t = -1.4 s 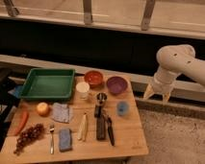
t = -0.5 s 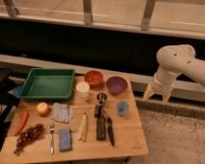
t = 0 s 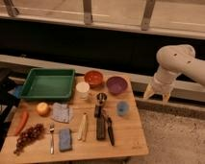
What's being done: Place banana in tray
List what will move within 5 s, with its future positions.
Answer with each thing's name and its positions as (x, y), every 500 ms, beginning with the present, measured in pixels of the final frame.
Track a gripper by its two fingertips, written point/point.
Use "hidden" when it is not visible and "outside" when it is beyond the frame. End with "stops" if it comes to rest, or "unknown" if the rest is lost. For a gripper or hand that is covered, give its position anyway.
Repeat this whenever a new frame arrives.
robot's right gripper: (146, 98)/(167, 103) (146, 98)/(167, 103) (145, 98)/(166, 102) (128, 92)/(148, 96) (112, 91)/(132, 94) (107, 95)/(127, 97) (90, 99)/(108, 101) (86, 102)/(104, 104) (86, 103)/(104, 104) (84, 113)/(102, 113) (78, 120)/(96, 120)

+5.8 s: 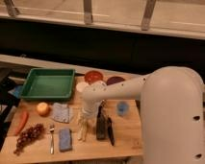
pale yellow banana: (83, 128) (82, 127) (78, 120) (74, 108) (72, 100) (69, 92) (62, 84) (55, 80) (50, 77) stops
robot's right gripper: (80, 123)/(96, 124) (83, 124)/(89, 125) (81, 118)/(87, 118) (78, 101)/(84, 101) (77, 89)/(83, 90) (77, 88)/(83, 89) (65, 81)/(71, 82) (53, 76)/(60, 76) (53, 74)/(59, 74) (52, 71)/(58, 71) (50, 72)/(59, 73)

